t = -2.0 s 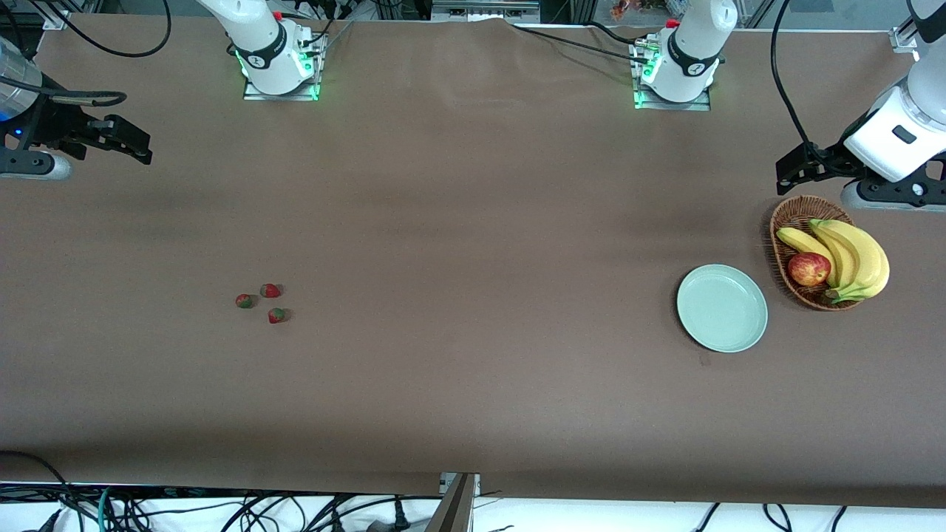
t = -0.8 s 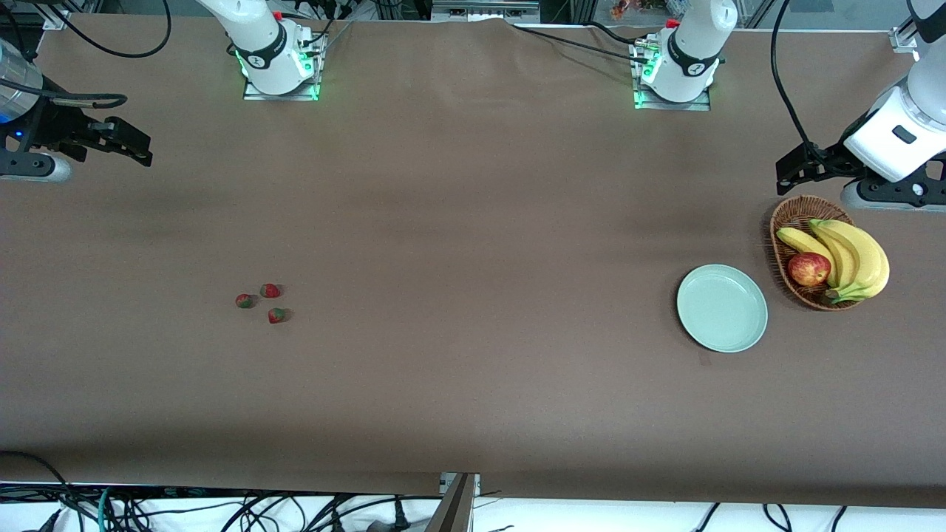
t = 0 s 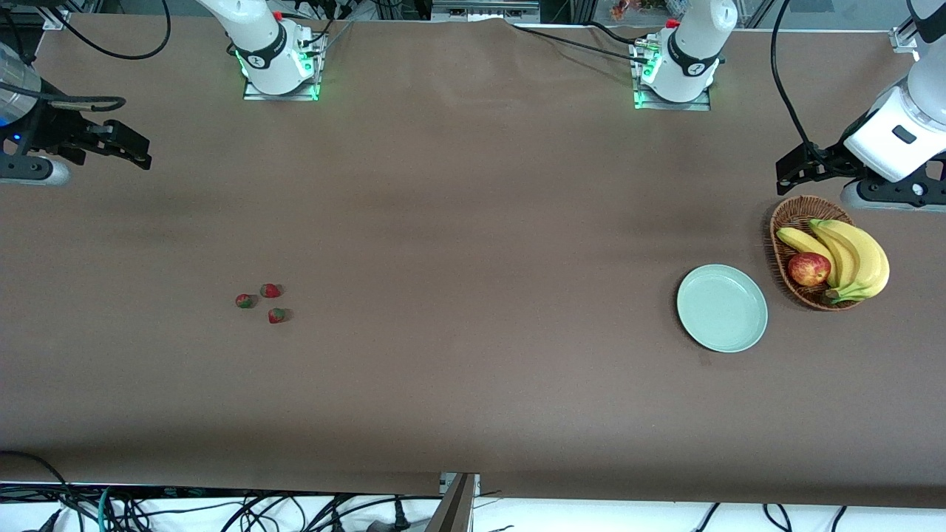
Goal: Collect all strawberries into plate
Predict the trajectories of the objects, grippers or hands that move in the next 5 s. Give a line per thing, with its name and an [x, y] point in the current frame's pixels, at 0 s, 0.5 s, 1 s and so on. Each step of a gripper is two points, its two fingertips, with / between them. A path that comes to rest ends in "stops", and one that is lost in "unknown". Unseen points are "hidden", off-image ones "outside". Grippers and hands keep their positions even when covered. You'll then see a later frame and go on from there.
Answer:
robot's right gripper: [86, 160]/[146, 164] [116, 196]/[172, 199] [163, 250]/[212, 252] [214, 295]/[258, 294] [248, 319]/[289, 317] [253, 322]/[293, 320] [266, 321]/[285, 320] [295, 313]/[308, 311] [409, 290]/[422, 293] [513, 266]/[526, 269] [543, 267]/[555, 269]

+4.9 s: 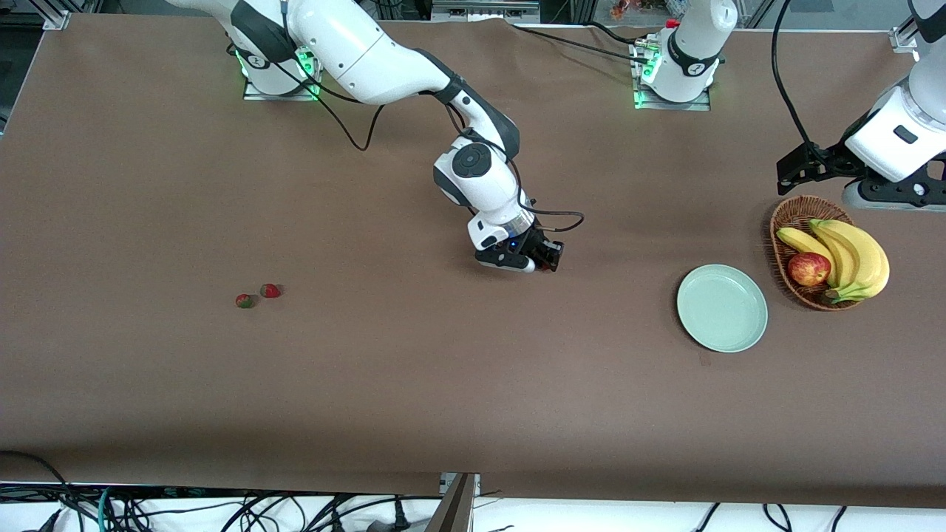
red strawberry: [270, 291] [270, 291] [270, 291] [270, 291] hidden [270, 291] hidden [270, 291] [270, 291] [297, 296] hidden
robot's left gripper: [781, 189]/[842, 192] [784, 189]/[845, 192] [759, 205]/[815, 209] [657, 248]/[701, 257] [560, 258]/[597, 275] [537, 262]/[571, 281] [539, 265]/[569, 282] [547, 272]/[558, 279] [593, 270]/[605, 278] [709, 278]/[721, 286] [709, 275]/[719, 283]
robot's right gripper: [542, 267]/[554, 269] [542, 268]/[553, 270] [524, 277]/[553, 283] [435, 292]/[477, 297] [308, 306]/[351, 303] [255, 311]/[296, 303] [256, 296]/[295, 289] [249, 293]/[286, 286] [259, 292]/[274, 289] [299, 297]/[314, 293] [427, 283]/[441, 284]

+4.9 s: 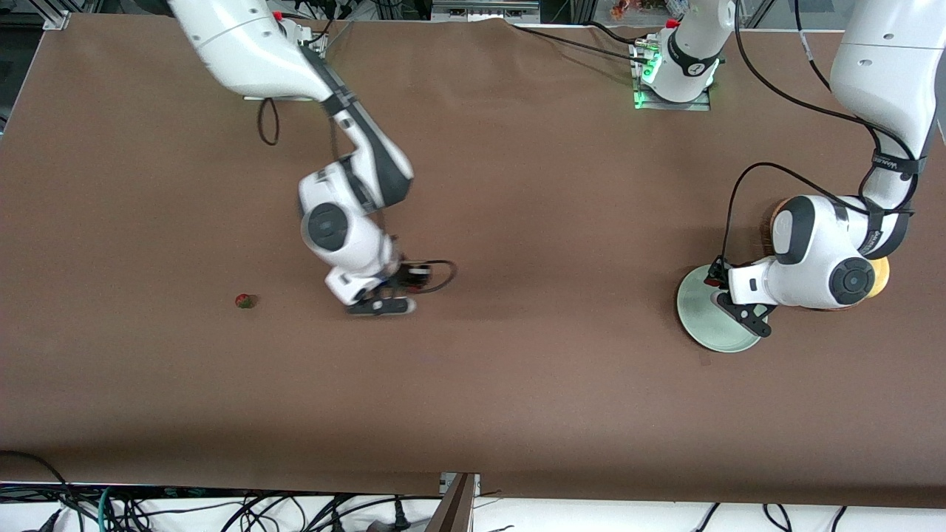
red strawberry: hidden [516, 277] [548, 265] [562, 259] [568, 256] [569, 256] [569, 256] hidden hidden hidden hidden
robot's left gripper: [710, 275]/[721, 283] [709, 273]/[732, 291] [709, 268]/[742, 293] [694, 264]/[728, 287] [655, 257]/[692, 278] [580, 251]/[616, 267] [556, 242]/[589, 260] [562, 251]/[586, 264] [570, 257]/[581, 262] [638, 260]/[650, 267] [711, 282]/[722, 291]
robot's right gripper: [401, 287]/[416, 286] [513, 277]/[527, 279] [552, 262]/[566, 263] [548, 266]/[571, 267] [496, 285]/[537, 289] [412, 291]/[455, 293] [307, 294]/[350, 293] [229, 306]/[271, 301] [221, 312]/[259, 304] [231, 308]/[261, 302] [234, 304]/[255, 299]

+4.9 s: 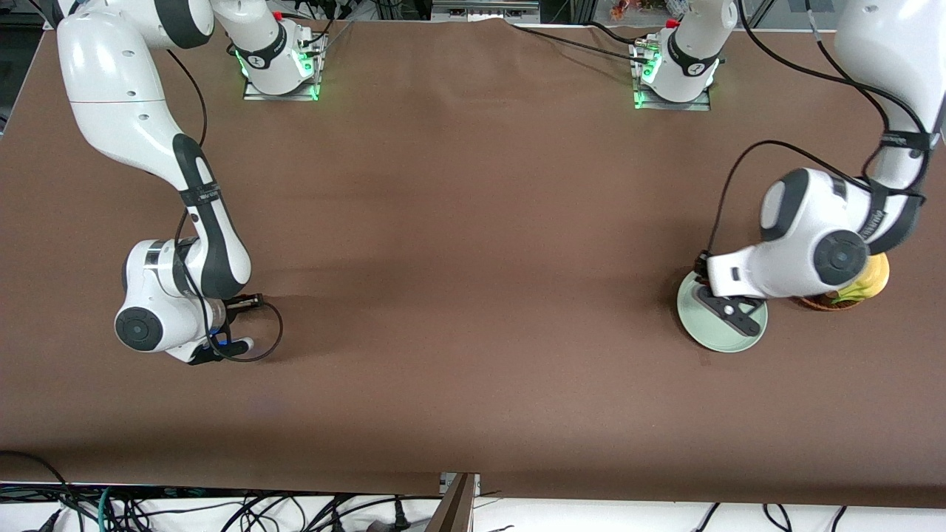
robot's left gripper: [699, 277]/[710, 286] [735, 299]/[743, 309] [741, 305]/[750, 315] [736, 303]/[746, 316] [736, 299]/[760, 327] [713, 277]/[739, 307] [652, 262]/[682, 287] [589, 268]/[620, 293] [535, 278]/[565, 304] [524, 281]/[550, 306] [538, 295]/[548, 304]
robot's right gripper: [235, 305]/[256, 300] [235, 300]/[248, 297] [280, 298]/[292, 296] [440, 287]/[451, 289] [538, 266]/[549, 270] [550, 268]/[560, 271] [530, 272]/[560, 279] [425, 287]/[468, 292] [271, 292]/[321, 287] [116, 259]/[175, 256] [110, 197]/[170, 190]

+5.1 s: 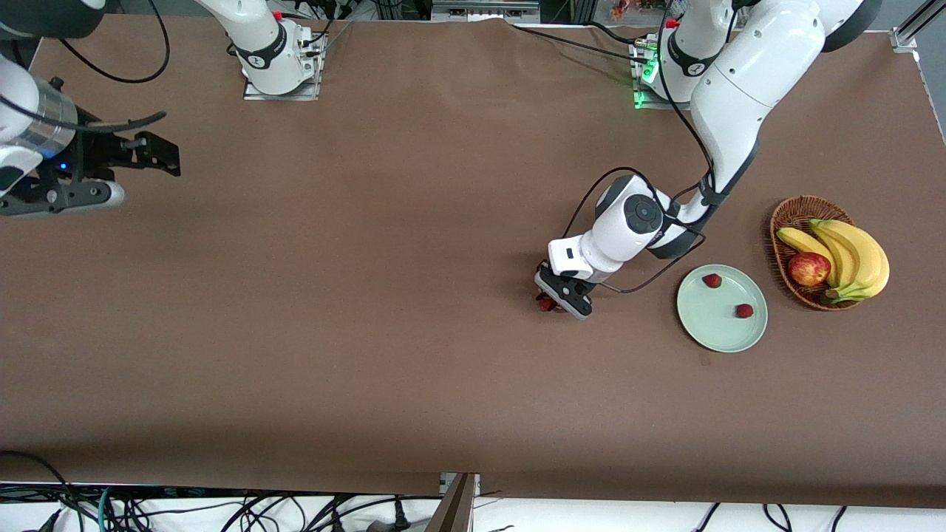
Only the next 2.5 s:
red strawberry with green top: [545, 303] hidden hidden [699, 318] stops
robot's left gripper: [540, 297]/[549, 306] [582, 288]/[593, 297] [671, 291]/[681, 301] [695, 307]/[704, 321] [706, 294]/[731, 329] [741, 251]/[784, 278]
robot's right gripper: [115, 180]/[175, 172] [72, 155]/[138, 152] [91, 158]/[155, 153] stops

